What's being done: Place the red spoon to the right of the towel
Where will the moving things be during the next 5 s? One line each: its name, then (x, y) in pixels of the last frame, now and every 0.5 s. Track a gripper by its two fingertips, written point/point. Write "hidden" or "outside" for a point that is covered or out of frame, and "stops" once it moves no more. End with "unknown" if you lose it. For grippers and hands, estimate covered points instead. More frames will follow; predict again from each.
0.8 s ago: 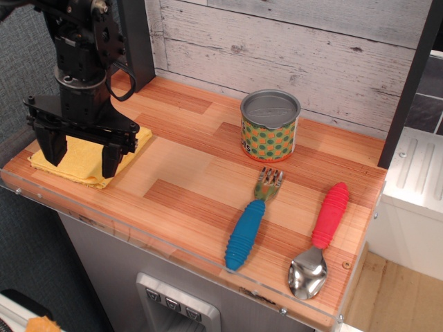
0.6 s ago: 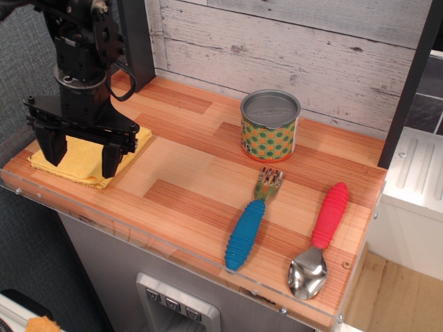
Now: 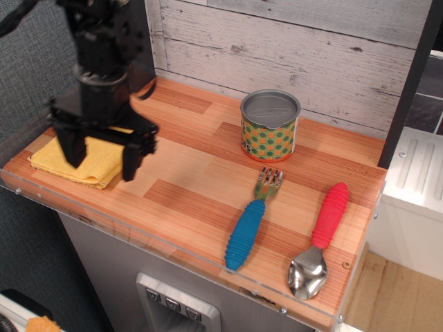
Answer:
red-handled spoon: (319, 242) (319, 242) (319, 242) (319, 242) (319, 242) (319, 242) (318, 242) (317, 243) (280, 220) (224, 196) (189, 181)
black gripper: (75, 167)/(128, 181) (140, 172)/(196, 187) (206, 193)/(265, 204) (254, 207)/(313, 217) (280, 216)/(337, 227) (287, 225)/(343, 237) (294, 231)/(343, 243) (304, 233)/(336, 242) (271, 210)/(300, 218) (215, 187)/(243, 196) (174, 177)/(202, 177)

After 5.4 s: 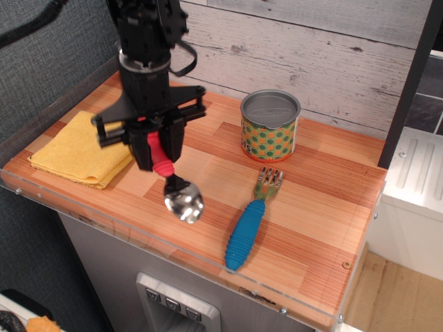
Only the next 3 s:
red-handled spoon: (166, 169) (170, 161) (163, 158) (157, 163) (160, 167) (163, 171) (165, 174)
black gripper: (146, 171)/(174, 162) (152, 170)/(167, 157) (152, 174)/(151, 160) (153, 180)/(142, 166) (158, 185)/(144, 171) (163, 189)/(146, 176) (166, 192)/(147, 178)

